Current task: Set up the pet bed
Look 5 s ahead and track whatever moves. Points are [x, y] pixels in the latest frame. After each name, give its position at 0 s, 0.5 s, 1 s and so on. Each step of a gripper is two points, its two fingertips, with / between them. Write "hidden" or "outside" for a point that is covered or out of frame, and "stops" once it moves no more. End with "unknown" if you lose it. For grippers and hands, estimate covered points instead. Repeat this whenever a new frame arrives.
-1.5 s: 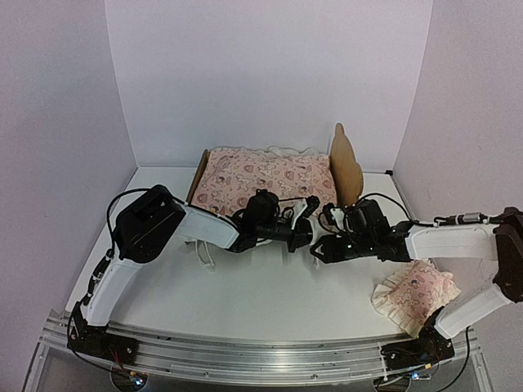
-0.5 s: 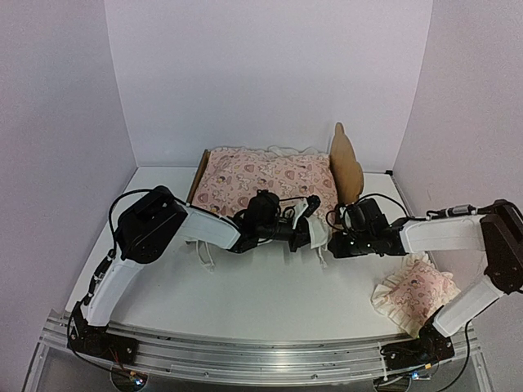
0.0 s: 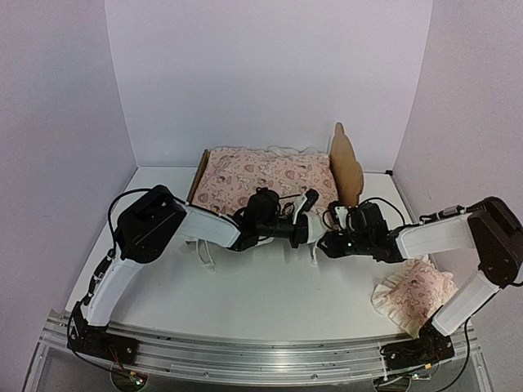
robot's left gripper: [324, 232]/[324, 232] [318, 243]/[318, 243] [312, 240]/[312, 240] [312, 239]/[312, 239] [311, 235]/[311, 235] [313, 234]/[313, 234] [318, 226]/[318, 226] stops
robot's right gripper: [318, 243]/[325, 242] [317, 248]/[324, 246] [319, 231]/[326, 230] [321, 229]/[325, 229] [321, 229]/[321, 229] [315, 228]/[316, 228] [323, 231]/[323, 231] [320, 230]/[320, 230] [314, 241]/[320, 242] [327, 239]/[335, 238] [322, 235]/[329, 232]

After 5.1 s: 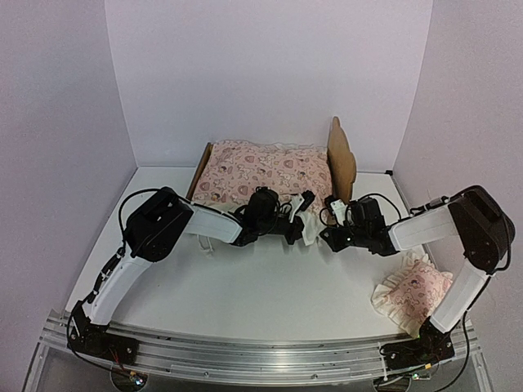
robot's right gripper: [321, 234]/[328, 231] [323, 229]/[323, 229] [319, 234]/[319, 234] [321, 241]/[327, 238] [333, 231]/[336, 230] [324, 224]/[328, 223] [318, 224]/[321, 224] [317, 226]/[323, 226] [319, 227]/[325, 227] [320, 229]/[325, 229] [314, 229]/[319, 229]

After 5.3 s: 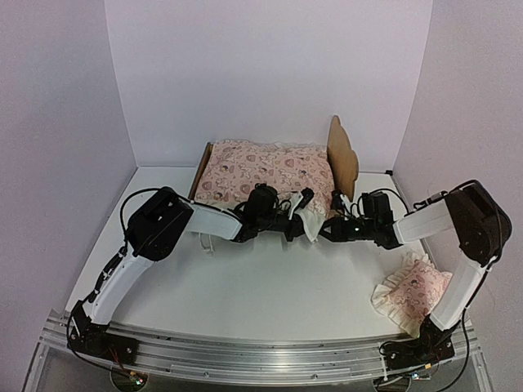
robot's left gripper: [316, 225]/[316, 225] [315, 225]/[316, 225] [308, 225]/[311, 228] [296, 238]/[304, 246] [305, 240]/[312, 248] [306, 238]/[312, 243] [310, 241]/[310, 241] [303, 237]/[303, 237] [295, 234]/[295, 234] [285, 234]/[285, 234] [283, 239]/[285, 243]
robot's right gripper: [315, 229]/[319, 229] [319, 230]/[319, 230] [320, 225]/[320, 225] [319, 224]/[319, 224] [318, 222]/[318, 222] [318, 223]/[318, 223] [317, 224]/[318, 224] [329, 225]/[329, 225] [335, 228]/[335, 228] [334, 221]/[334, 221] [335, 215]/[335, 215]

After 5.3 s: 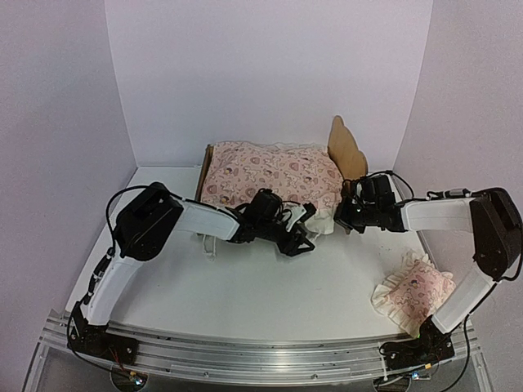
robot's left gripper: [304, 235]/[312, 247] [306, 232]/[317, 247] [313, 237]/[313, 237] [309, 235]/[309, 236] [309, 237]/[309, 237] [310, 237]/[310, 237] [309, 236]/[309, 236] [311, 234]/[311, 235] stops
robot's right gripper: [332, 216]/[332, 216] [329, 220]/[330, 220] [331, 224]/[331, 224] [344, 224]/[344, 224] [340, 225]/[342, 226] [332, 222]/[341, 227] [315, 219]/[324, 222] [325, 248]/[335, 245] [324, 241]/[336, 235] [330, 230]/[330, 230] [358, 229]/[358, 229]

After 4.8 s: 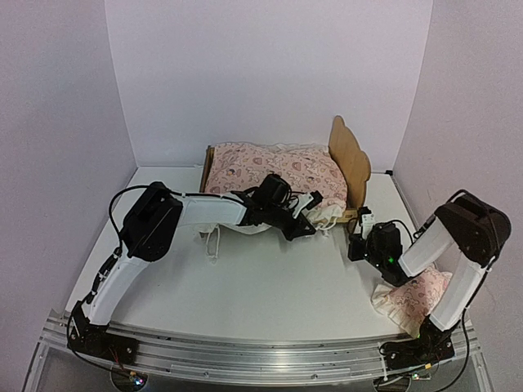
robot's left gripper: [312, 232]/[312, 232] [312, 229]/[312, 229] [313, 226]/[313, 226] [314, 221]/[315, 221] [314, 222]/[314, 222] [311, 225]/[311, 225] [301, 243]/[301, 243] [300, 245]/[300, 248] [285, 258]/[284, 272] [242, 217]/[243, 235] [192, 221]/[196, 238]
robot's right gripper: [352, 235]/[352, 235] [330, 236]/[341, 233] [316, 228]/[327, 225] [319, 227]/[324, 226] [333, 234]/[333, 234] [362, 225]/[362, 225] [360, 205]/[361, 205] [358, 210]/[359, 210] [353, 240]/[369, 240] [331, 241]/[349, 240] [337, 239]/[337, 239]

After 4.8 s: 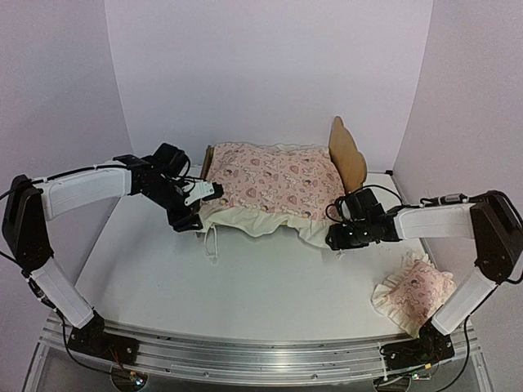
small pink ruffled pillow: [416, 294] [416, 294] [416, 294] [416, 295] [433, 222] [384, 158] [313, 136] [318, 153] [319, 160] [319, 165] [319, 167]
robot's left gripper: [196, 207]/[201, 228] [196, 225]/[196, 228] [198, 227]/[198, 227] [195, 224]/[199, 241] [182, 196]/[195, 221] [173, 194]/[189, 216] [167, 193]/[184, 211] [164, 193]/[182, 211] [164, 193]/[182, 211] [143, 188]/[164, 196] [120, 224]/[146, 222]
robot's right gripper: [327, 240]/[341, 239] [349, 230]/[349, 230] [356, 240]/[368, 241] [419, 261]/[443, 273] [430, 275]/[430, 276] [401, 101]/[402, 101] [312, 135]/[313, 135] [323, 141]/[324, 141] [319, 147]/[337, 147] [379, 129]/[405, 132] [413, 243]/[440, 246]

